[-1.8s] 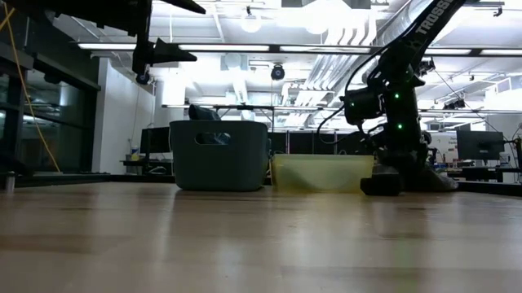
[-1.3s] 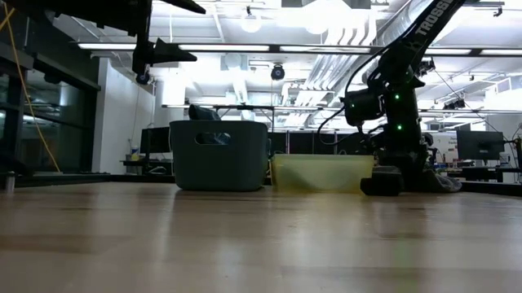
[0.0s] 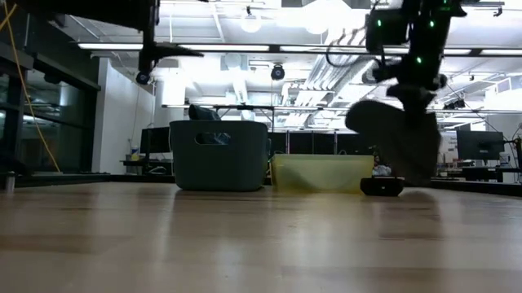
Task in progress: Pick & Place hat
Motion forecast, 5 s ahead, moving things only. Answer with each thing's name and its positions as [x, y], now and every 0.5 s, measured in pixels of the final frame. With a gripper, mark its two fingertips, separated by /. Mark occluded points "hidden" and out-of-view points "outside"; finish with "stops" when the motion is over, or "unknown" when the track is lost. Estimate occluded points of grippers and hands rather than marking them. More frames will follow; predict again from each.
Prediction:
gray cap: [397, 138] [361, 85] [349, 71] [338, 58] [322, 56] [308, 57] [303, 54] [301, 53] [299, 53] [302, 57] [305, 60]
robot's left gripper: [202, 49]/[208, 5] [224, 75]/[234, 38] [263, 52]/[268, 19] [275, 74]/[284, 42] [277, 73]/[285, 39] [279, 68]/[287, 33] [278, 67]/[286, 32] [280, 55]/[283, 41] [279, 52]/[279, 52] [279, 56]/[279, 56] [280, 57]/[280, 57]
robot's right gripper: [411, 130]/[411, 130] [380, 83]/[380, 83] [373, 63]/[373, 63] [371, 51]/[371, 51] [343, 57]/[343, 56] [328, 51]/[328, 50] [323, 43]/[323, 43] [323, 42]/[323, 42] [323, 44]/[323, 44] [327, 52]/[326, 50] [326, 58]/[322, 49]

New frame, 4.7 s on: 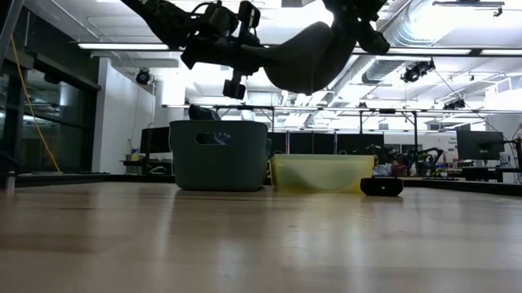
gray cap: [303, 59] [306, 60] [309, 62] [311, 67] [309, 71] [303, 68] [301, 67] [299, 66] [299, 68] [299, 72] [310, 110]
robot's left gripper: [279, 57]/[279, 56] [280, 57]/[280, 57] [283, 59]/[283, 59] [285, 64]/[285, 64] [287, 68]/[287, 68] [286, 68]/[286, 68] [287, 65]/[287, 65] [290, 61]/[290, 61] [291, 58]/[291, 58] [281, 64]/[282, 49] [247, 71]/[243, 48]
robot's right gripper: [326, 53]/[325, 51] [327, 60]/[322, 47] [349, 67]/[343, 54] [371, 62]/[372, 52] [364, 53]/[376, 59] [319, 33]/[330, 51] [318, 44]/[327, 62] [306, 56]/[314, 71] [309, 60]/[310, 60] [316, 76]/[316, 76] [323, 94]/[323, 94]

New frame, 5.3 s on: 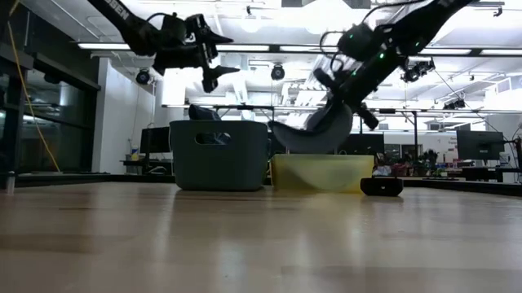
gray cap: [316, 133] [316, 153] [316, 164] [316, 166] [318, 166] stops
robot's left gripper: [238, 65]/[234, 42] [228, 53]/[227, 27] [231, 37]/[231, 10] [231, 40]/[232, 14] [230, 40]/[232, 14] [231, 40]/[232, 14] [227, 36]/[229, 9] [205, 32]/[209, 8] [180, 47]/[182, 21] [147, 70]/[150, 44] [154, 91]/[156, 64]
robot's right gripper: [318, 122]/[318, 123] [315, 147]/[316, 147] [323, 161]/[324, 162] [320, 159]/[325, 163] [315, 156]/[328, 165] [325, 148]/[339, 157] [338, 128]/[351, 136] [343, 81]/[354, 93] [354, 36]/[363, 50] [357, 27]/[364, 45] [362, 32]/[369, 52]

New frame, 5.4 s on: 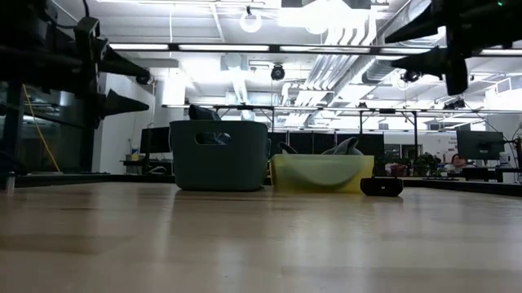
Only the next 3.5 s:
robot's left gripper: [148, 102]/[150, 77] [143, 101]/[146, 75] [143, 101]/[146, 75] [141, 99]/[144, 75] [139, 103]/[143, 81] [139, 97]/[132, 73] [136, 92]/[123, 65] [136, 92]/[123, 65]
robot's right gripper: [382, 41]/[387, 62] [396, 54]/[400, 74] [393, 60]/[395, 79] [407, 57]/[407, 73] [412, 52]/[407, 65] [413, 63]/[407, 72] [432, 52]/[417, 63] [432, 52]/[417, 63]

